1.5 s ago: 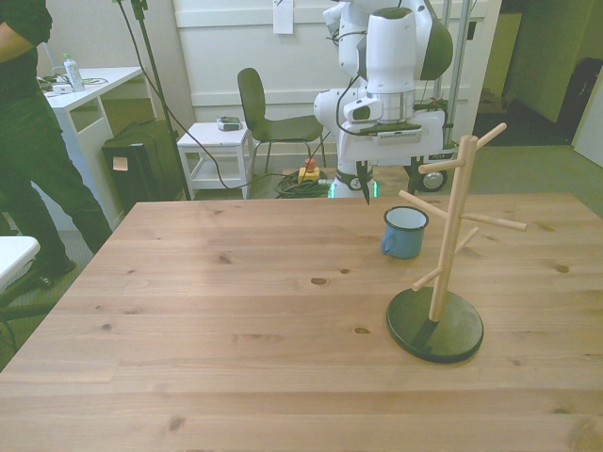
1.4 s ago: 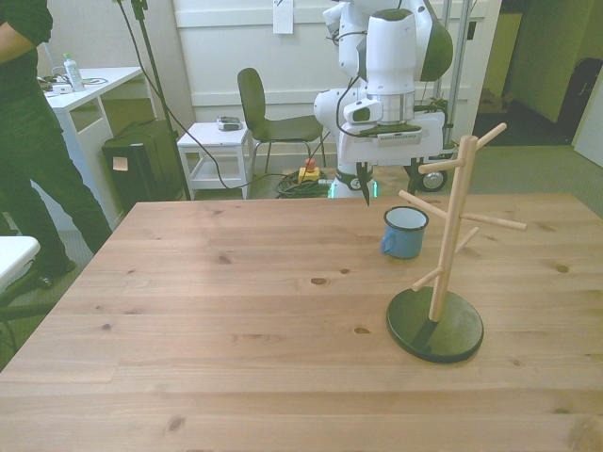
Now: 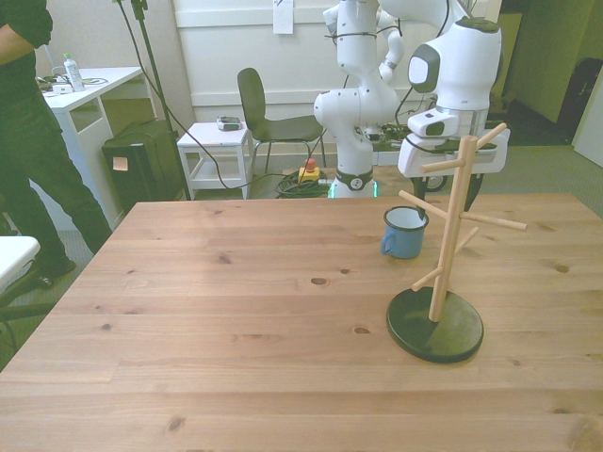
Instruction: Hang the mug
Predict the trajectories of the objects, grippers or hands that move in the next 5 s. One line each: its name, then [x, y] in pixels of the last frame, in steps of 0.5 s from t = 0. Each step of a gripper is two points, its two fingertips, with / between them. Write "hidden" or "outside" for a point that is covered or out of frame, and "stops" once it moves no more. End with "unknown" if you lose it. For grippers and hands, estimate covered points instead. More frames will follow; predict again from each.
blue mug: [404, 233] [411, 233] [413, 233] [410, 229] [405, 224] [399, 218] [370, 158] [362, 141] [359, 139] [372, 145] [390, 158]
robot gripper: [422, 219]/[465, 213] [427, 225]/[468, 230] [431, 227]/[462, 231] [427, 223]/[449, 227] [422, 219]/[435, 223] [416, 215]/[421, 219] [389, 152]/[395, 159] [383, 135]/[389, 142] [380, 130]/[386, 140] [392, 137]/[400, 146] [411, 152]/[419, 159]

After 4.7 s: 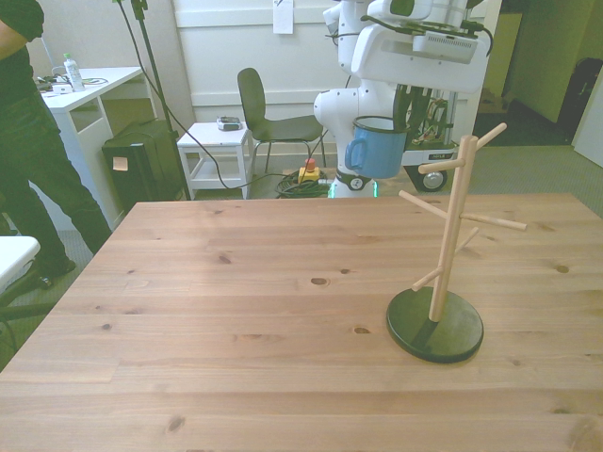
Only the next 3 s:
blue mug: [377, 148] [398, 163] [411, 173] [418, 184] [421, 194] [425, 201] [422, 208]
robot gripper: [398, 140]/[405, 149] [419, 158]/[426, 165] [432, 169]/[439, 176] [438, 180]/[445, 188] [440, 190]/[449, 198] [445, 194]/[460, 202] [443, 194]/[462, 202]

